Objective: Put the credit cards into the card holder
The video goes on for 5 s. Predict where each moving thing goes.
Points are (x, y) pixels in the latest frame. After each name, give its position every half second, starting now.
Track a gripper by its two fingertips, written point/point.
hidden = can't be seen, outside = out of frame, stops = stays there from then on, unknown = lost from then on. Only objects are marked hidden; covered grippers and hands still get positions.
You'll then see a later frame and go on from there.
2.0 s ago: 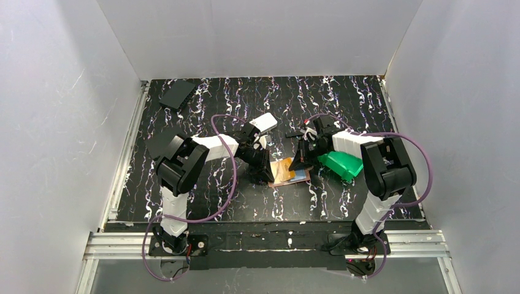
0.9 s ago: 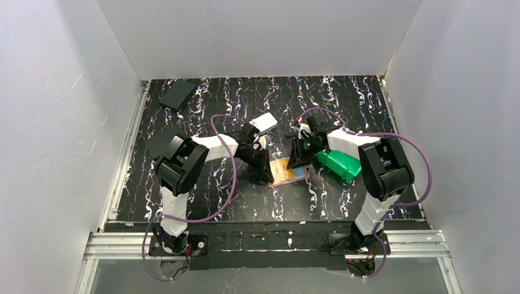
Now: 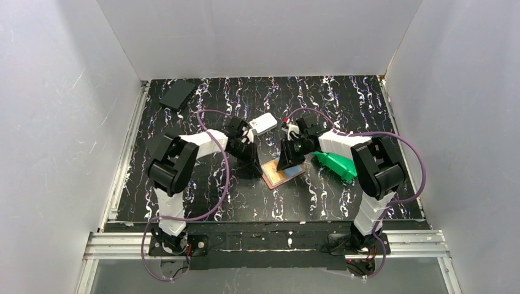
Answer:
green plastic bin: (338, 162) (338, 162) (340, 161) (343, 158) (342, 158) (342, 158) (341, 159) (339, 159) (337, 157) (336, 155) (334, 152)
robot's left gripper: (261, 173)/(262, 173) (259, 176)/(260, 176) (249, 172)/(253, 171) (262, 165)/(270, 164) stops
robot's right gripper: (277, 168)/(281, 168) (272, 172)/(276, 171) (272, 166)/(286, 165) (323, 139)/(342, 149) (320, 138)/(336, 150) (319, 137)/(333, 149) (320, 138)/(331, 148) (322, 139)/(329, 145) (326, 140)/(328, 142) (329, 141)/(329, 141) (336, 135)/(336, 135)

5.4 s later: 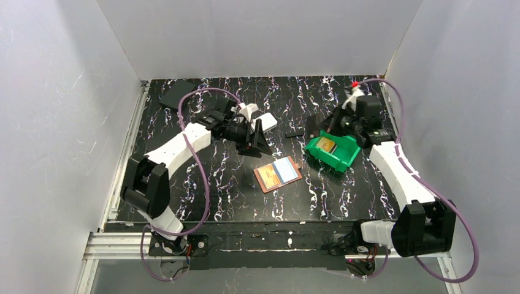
black credit card: (312, 126) (289, 138) (267, 149) (244, 161) (242, 162) (242, 162) (242, 162) (242, 162) (242, 162) hidden hidden
black credit card: hidden hidden hidden (334, 144) hidden hidden (289, 134) (274, 138) (271, 145) (270, 155) (270, 165)
robot's left gripper: (262, 156)/(272, 153) (262, 145)/(270, 138) (254, 155)/(264, 148) (239, 162)/(255, 158) (244, 161)/(260, 156) (248, 160)/(263, 155) (263, 151)/(271, 143) (268, 142)/(269, 139) (264, 149)/(264, 149) (266, 170)/(267, 170) (268, 175)/(268, 175)
robot's right gripper: (317, 126)/(317, 126) (281, 132)/(281, 132) (294, 142)/(294, 142) (336, 138)/(336, 138) (339, 138)/(339, 138) (331, 137)/(331, 137) (283, 140)/(283, 140) (277, 135)/(277, 135) (278, 139)/(288, 142) (287, 163)/(288, 163) (290, 171)/(291, 171)

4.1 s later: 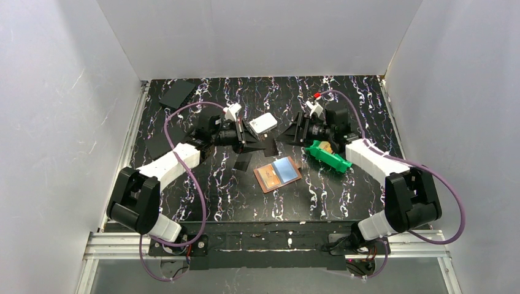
black credit card: (271, 147) (270, 157) (270, 167) (270, 174) stops
robot's left gripper: (265, 147)/(266, 146) (265, 168)/(265, 167) (268, 175)/(268, 174) stops
robot's right gripper: (277, 138)/(285, 141) (286, 162)/(288, 163) (290, 170)/(291, 170) stops

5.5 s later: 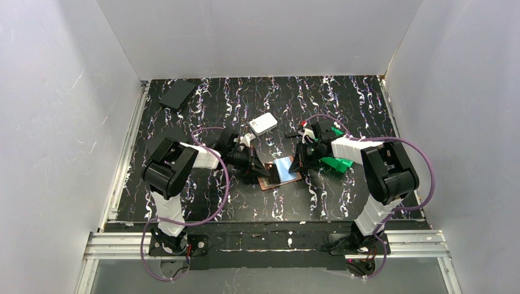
black credit card: (272, 173) (272, 171) (271, 169) (274, 169) (277, 170) (279, 170) (279, 170) (283, 168) stops

